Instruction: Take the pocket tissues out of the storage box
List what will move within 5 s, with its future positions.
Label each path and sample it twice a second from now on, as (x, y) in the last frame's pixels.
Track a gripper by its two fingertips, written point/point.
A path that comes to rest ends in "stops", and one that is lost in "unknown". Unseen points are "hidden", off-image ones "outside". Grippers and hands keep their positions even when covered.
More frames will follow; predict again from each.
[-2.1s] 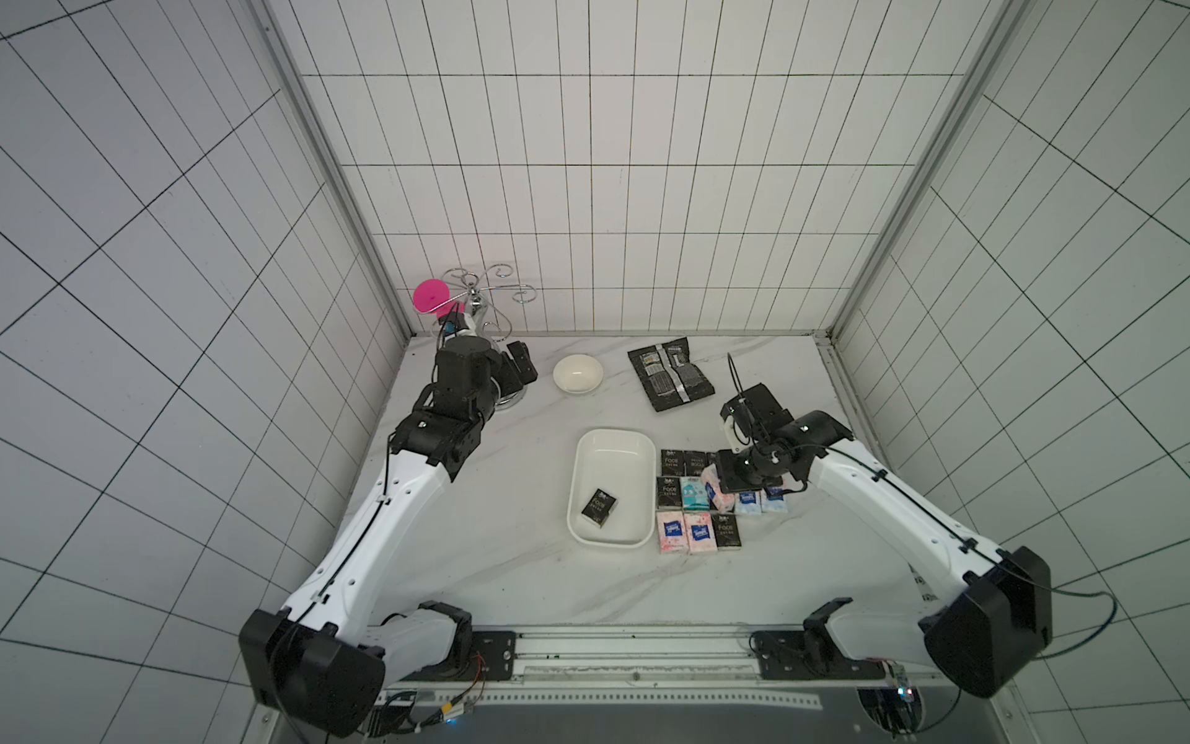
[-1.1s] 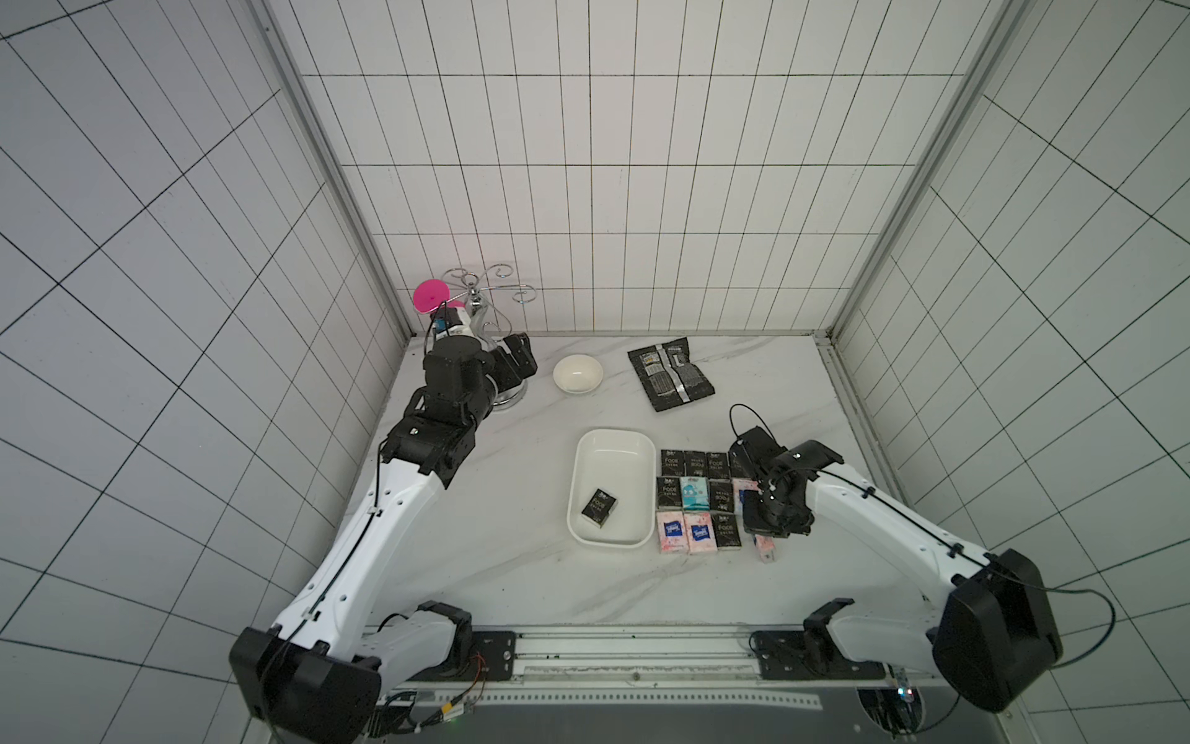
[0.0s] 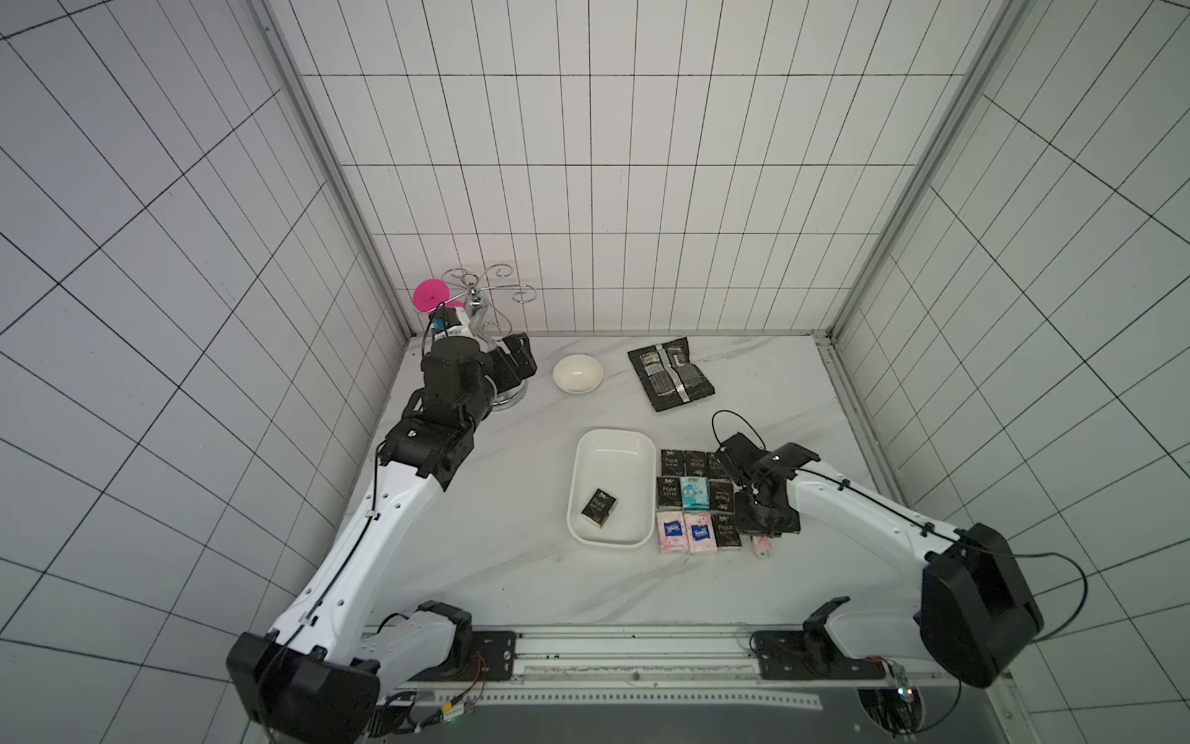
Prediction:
right gripper: (747, 532)/(766, 528) (742, 534)/(761, 530) (739, 534)/(762, 530) (736, 532)/(764, 527) (736, 528)/(762, 521) (693, 497)/(702, 477) (620, 498)/(626, 475) (601, 507)/(607, 484) (597, 515)/(602, 493) (599, 510)/(604, 497) (612, 497)/(617, 484)

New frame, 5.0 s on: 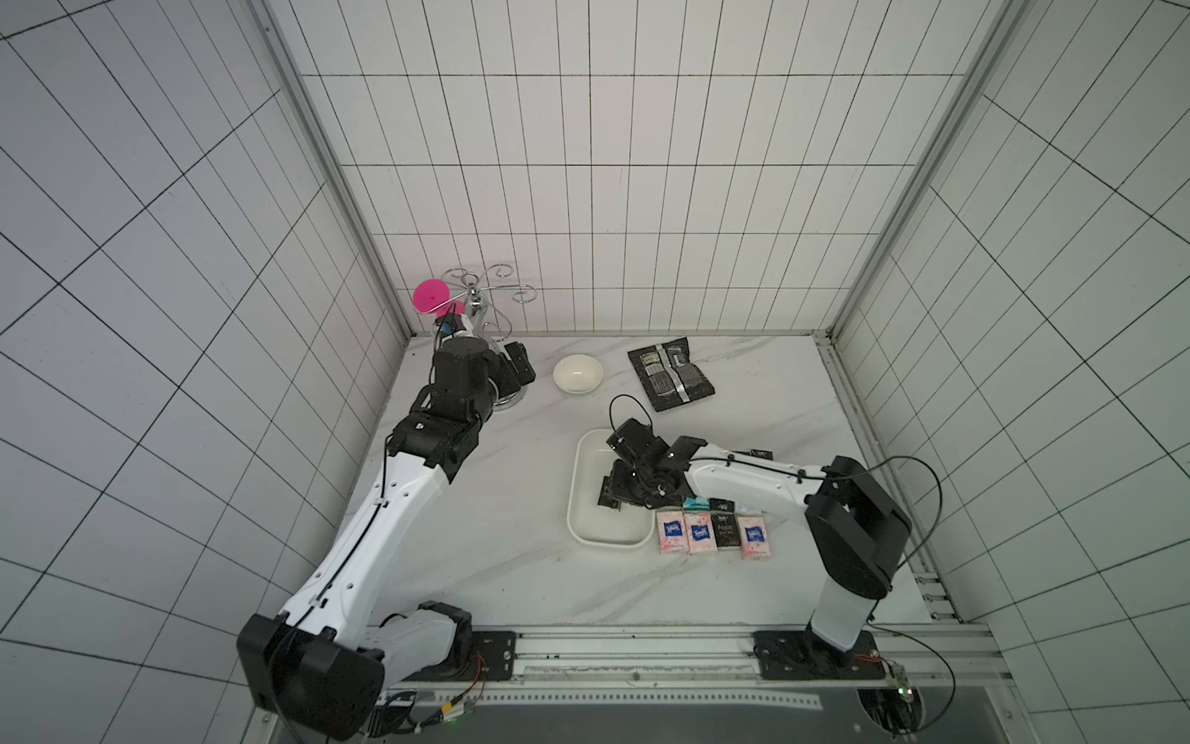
black tissue pack: (612, 491) (669, 468) (756, 505) (781, 525) (783, 533) stops
right gripper: (612, 497)/(617, 484) (676, 475)/(678, 461) (759, 506)/(765, 493) (776, 520)/(789, 516) (777, 527)/(794, 528) (775, 528)/(794, 533) (775, 525)/(796, 531) (781, 516)/(802, 531) stops

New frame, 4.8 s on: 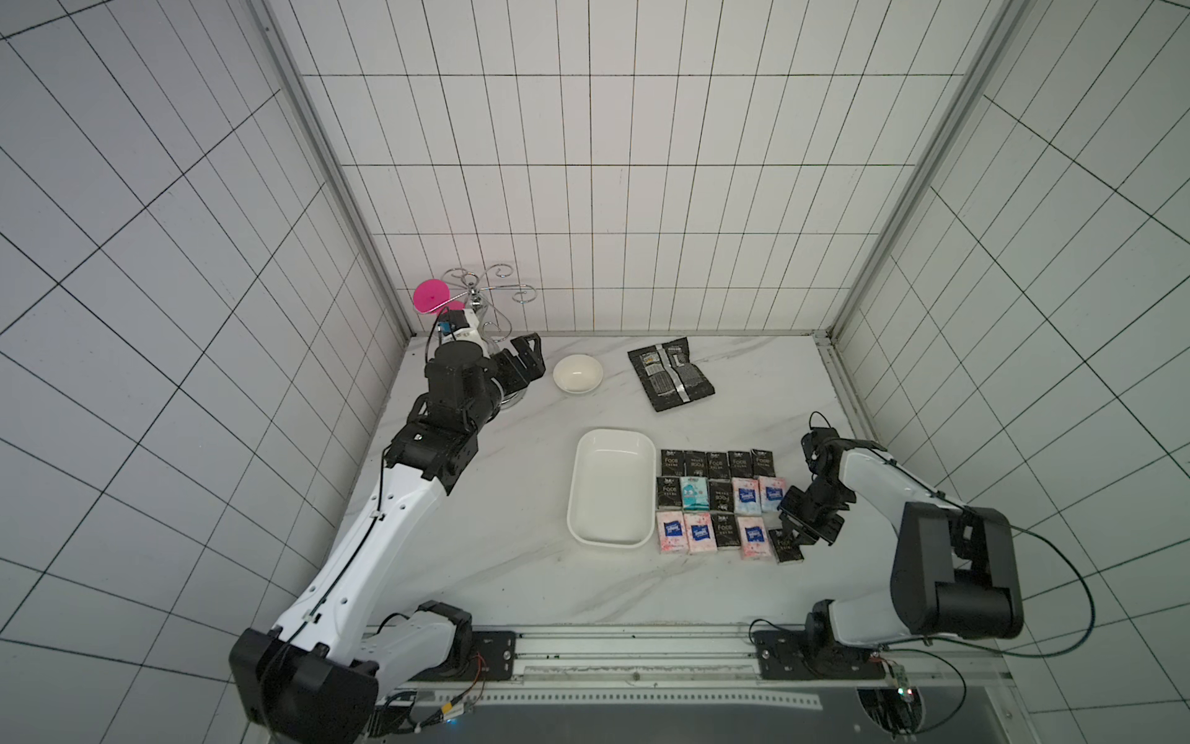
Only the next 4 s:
left gripper: (508, 344)/(532, 335) (508, 344)/(532, 335) (508, 344)/(532, 335) (510, 343)/(534, 335) (514, 343)/(538, 338) (496, 363)/(520, 359) (485, 382)/(510, 379) (475, 402)/(501, 399) (467, 418)/(495, 415)
right gripper: (779, 519)/(800, 543) (775, 511)/(796, 534) (782, 498)/(800, 520) (791, 466)/(807, 471) (799, 427)/(810, 401) (792, 442)/(803, 419) stops

